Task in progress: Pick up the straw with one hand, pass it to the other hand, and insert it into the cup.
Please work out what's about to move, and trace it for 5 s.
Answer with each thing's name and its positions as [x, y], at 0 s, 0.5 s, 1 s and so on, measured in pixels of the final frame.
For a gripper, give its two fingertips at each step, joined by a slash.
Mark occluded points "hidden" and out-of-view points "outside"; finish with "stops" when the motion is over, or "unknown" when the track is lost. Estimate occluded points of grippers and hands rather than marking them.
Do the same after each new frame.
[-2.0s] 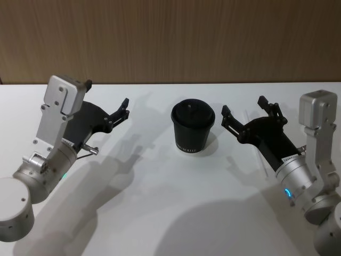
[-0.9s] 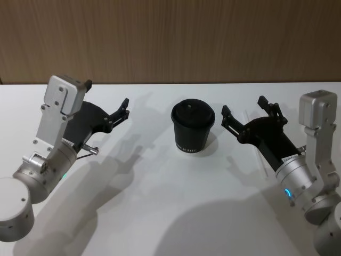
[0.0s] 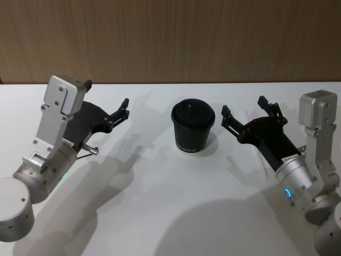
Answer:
robot's right gripper: [226, 108]/[261, 98] [226, 108]/[261, 98] [226, 108]/[261, 98] [226, 108]/[261, 98] [229, 112]/[264, 102] [236, 123]/[271, 113] [241, 136]/[276, 128] [244, 149]/[278, 140] [246, 158]/[279, 148] [249, 162]/[282, 153] [252, 164]/[285, 157]

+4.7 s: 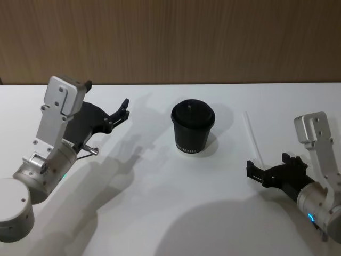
white straw: [256, 144] [256, 144] [256, 144] [256, 144] [256, 144] [256, 144] [256, 142] [256, 142] [259, 132] [269, 103] [281, 76]
robot's right gripper: [251, 163]/[284, 155] [251, 165]/[284, 157] [251, 163]/[283, 156] [251, 164]/[284, 157] [252, 165]/[282, 159] [259, 164]/[275, 160] [267, 163]/[270, 163] [268, 163]/[269, 163] [271, 154]/[272, 154] [280, 132]/[281, 132] [296, 109]/[297, 108]

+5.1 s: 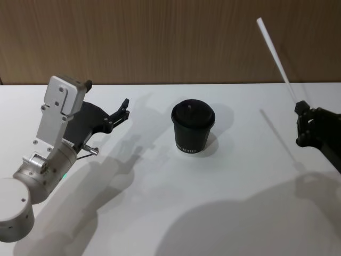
white straw: [283, 70] [280, 53] [279, 47] [278, 41] [273, 37] [250, 39] [233, 40] [227, 39] stops
robot's left gripper: [90, 82]/[126, 100] [90, 82]/[126, 100] [90, 82]/[126, 100] [90, 82]/[126, 100] [90, 82]/[126, 100] [90, 82]/[126, 100] [90, 82]/[126, 100] [91, 82]/[126, 100] [100, 78]/[134, 97] [107, 66]/[139, 83] [117, 48]/[143, 59]
robot's right gripper: [299, 105]/[300, 105] [300, 93]/[301, 92] [293, 82]/[294, 81] [294, 74]/[296, 73] [294, 69]/[296, 68] [272, 71]/[273, 70] [257, 71]/[258, 70] [253, 71]/[254, 70] stops

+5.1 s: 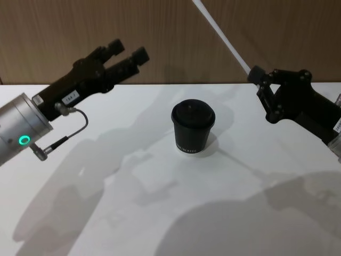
robot's left gripper: [120, 43]/[145, 52] [149, 22]/[164, 24] [174, 17]/[188, 13] [185, 16]/[200, 6] [199, 18]/[214, 4] [201, 20]/[217, 3] [205, 21]/[221, 4] [209, 18]/[221, 5] [211, 15]/[216, 10] [211, 14]/[212, 14] [211, 14]/[212, 14]
robot's right gripper: [251, 71]/[252, 69] [251, 71]/[252, 69] [251, 71]/[252, 69] [251, 71]/[252, 69] [251, 71]/[252, 69] [251, 71]/[252, 69] [251, 71]/[252, 69] [251, 71]/[252, 69] [251, 71]/[252, 69] [251, 71]/[252, 69] [243, 75]/[255, 62]

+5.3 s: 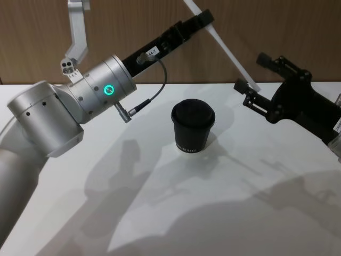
white straw: [220, 41] [211, 41] [202, 41] [197, 46] [191, 52] [189, 56] [191, 56] [193, 56] [192, 58] [190, 60] [191, 62]
robot's left gripper: [209, 15]/[210, 15] [199, 15]/[200, 15] [199, 17]/[201, 18] [200, 30]/[201, 30] [195, 39]/[197, 40] [193, 47]/[194, 47] [195, 46]/[196, 47] [198, 47]/[199, 48] [196, 46]/[197, 47] [195, 50]/[196, 51] [197, 53]/[198, 54]
robot's right gripper: [238, 79]/[258, 57] [234, 86]/[264, 52] stops

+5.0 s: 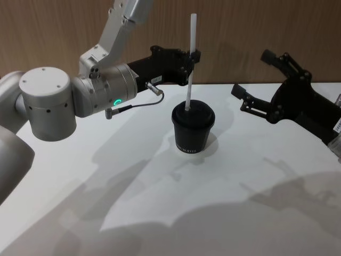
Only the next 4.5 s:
white straw: [191, 62] [192, 60] [193, 58] [193, 57] [192, 56] [192, 57] [191, 60] [189, 72] [186, 86] [181, 95]
robot's left gripper: [197, 53]/[198, 54] [195, 53]/[196, 54] [196, 51]/[198, 52] [197, 46]/[199, 47] [197, 44]/[198, 45] [197, 47]/[198, 48] [196, 49]/[197, 50] [195, 53]/[196, 54] [192, 51]/[202, 58] [185, 46]/[209, 63]

